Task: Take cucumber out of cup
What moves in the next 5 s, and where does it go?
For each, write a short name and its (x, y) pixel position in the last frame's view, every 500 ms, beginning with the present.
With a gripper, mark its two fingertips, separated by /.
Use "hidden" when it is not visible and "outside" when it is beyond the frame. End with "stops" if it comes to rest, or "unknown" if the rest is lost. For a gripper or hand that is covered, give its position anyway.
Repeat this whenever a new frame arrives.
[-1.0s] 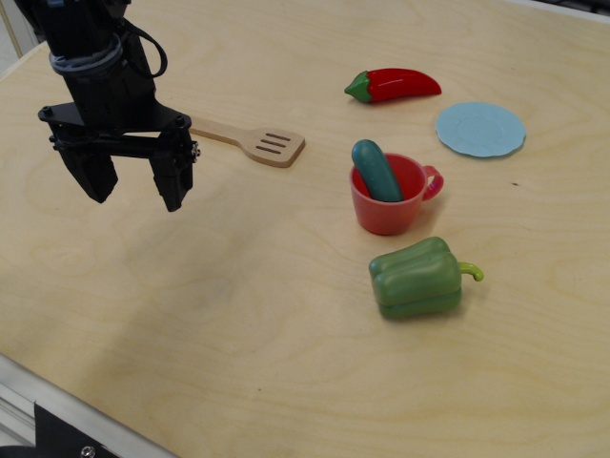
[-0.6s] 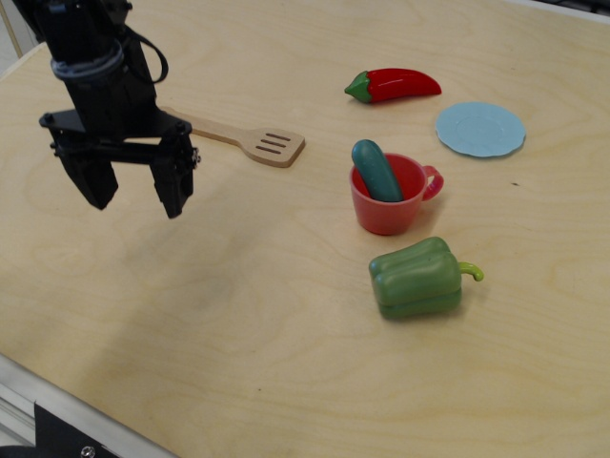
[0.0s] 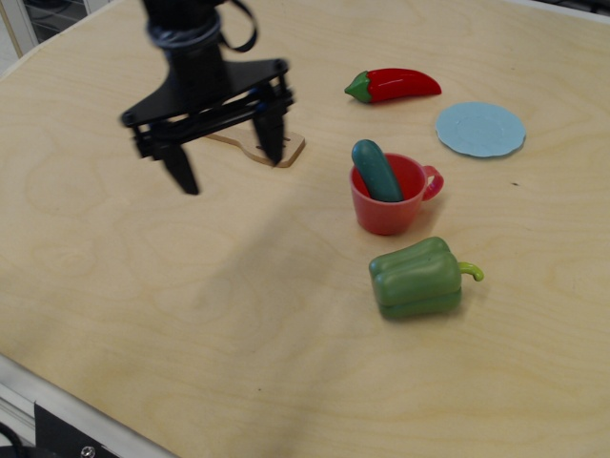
teal toy cucumber: (379, 179) (379, 179) (379, 179) (379, 179) (395, 172) (391, 169) (374, 132) (302, 163) (231, 195) (220, 215) (220, 215)
black robot gripper: (193, 193)/(276, 164) (311, 151)/(373, 118) (367, 159)/(419, 129) (364, 175)/(414, 146) (373, 170)/(402, 153) (364, 163)/(393, 146) (345, 123)/(376, 104) (271, 156)/(301, 137) (197, 190)/(225, 171) (182, 220)/(221, 195) (172, 214)/(224, 187)

